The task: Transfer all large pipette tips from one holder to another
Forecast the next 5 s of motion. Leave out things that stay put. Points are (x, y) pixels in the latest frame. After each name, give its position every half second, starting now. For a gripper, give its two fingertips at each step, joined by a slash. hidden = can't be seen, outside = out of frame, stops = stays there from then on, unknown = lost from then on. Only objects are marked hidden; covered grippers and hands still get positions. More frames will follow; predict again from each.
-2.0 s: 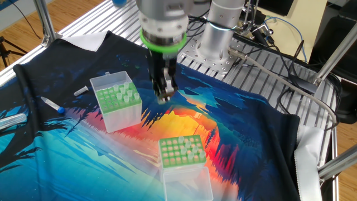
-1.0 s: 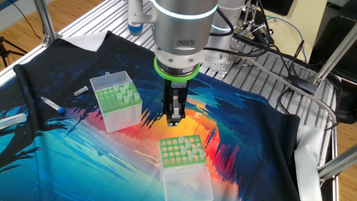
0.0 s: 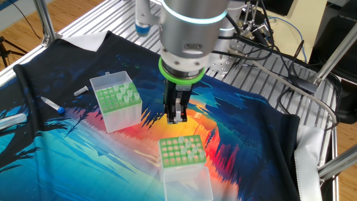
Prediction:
gripper: (170, 120)/(170, 120) (170, 119)/(170, 119) (170, 120)/(170, 120) (174, 129)/(174, 122) (179, 139)/(180, 126) (180, 143)/(182, 131) (180, 145)/(182, 133) (179, 144)/(181, 132) (179, 143)/(180, 133) (180, 141)/(181, 136) (180, 142)/(181, 137)

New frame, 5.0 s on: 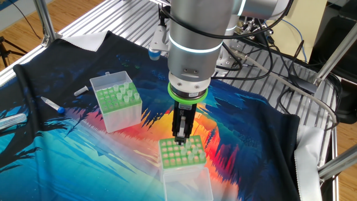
large translucent pipette tip: (180, 149) (180, 150) (181, 149) (183, 149) (185, 143) (186, 137) (187, 128) (185, 122) (171, 120) (149, 123) (132, 128)
gripper: (180, 142)/(181, 137) (180, 141)/(181, 138) (182, 140)/(182, 138) (184, 138)/(183, 135) (187, 132)/(186, 129) (189, 124)/(188, 121) (189, 113)/(188, 110) (187, 107)/(186, 104) (170, 104)/(169, 101) (145, 108)/(143, 105) (130, 112)/(129, 109)

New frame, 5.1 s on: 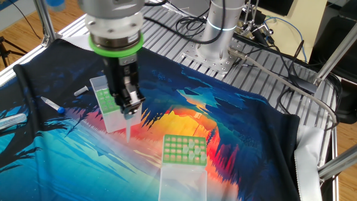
large translucent pipette tip: (128, 129) (126, 131) (126, 130) (125, 130) (124, 129) (123, 127) (122, 111) (117, 98) (112, 90) (109, 82) (109, 79)
gripper: (125, 114)/(123, 112) (123, 115)/(121, 113) (123, 115)/(122, 112) (123, 115)/(121, 112) (123, 116)/(121, 112) (121, 114)/(119, 111) (119, 97)/(117, 94) (112, 82)/(110, 80) (107, 73)/(104, 71) (106, 66)/(104, 65) (106, 63)/(104, 62)

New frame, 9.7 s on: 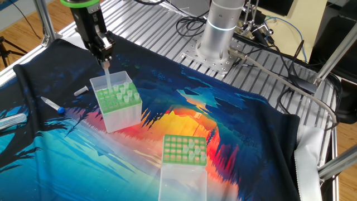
large translucent pipette tip: (108, 79) (109, 82) (110, 89) (113, 99) stops
gripper: (104, 65)/(102, 63) (105, 68)/(103, 67) (104, 69)/(102, 67) (111, 71)/(104, 65) (125, 69)/(124, 68) (140, 69)/(140, 69) (140, 69)/(140, 69) (140, 69)/(140, 69) (140, 69)/(140, 69) (139, 70)/(139, 70) (148, 76)/(148, 76)

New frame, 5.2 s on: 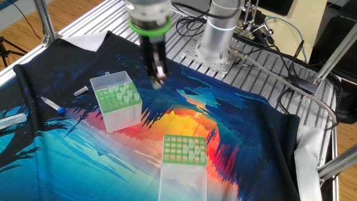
gripper: (157, 86)/(157, 85) (168, 106)/(166, 101) (174, 118)/(172, 112) (175, 124)/(173, 118) (174, 122)/(174, 120) (174, 121)/(174, 121) (174, 121)/(174, 121) (174, 121)/(174, 121) (182, 128)/(179, 122) (186, 138)/(183, 132) (186, 145)/(184, 139)

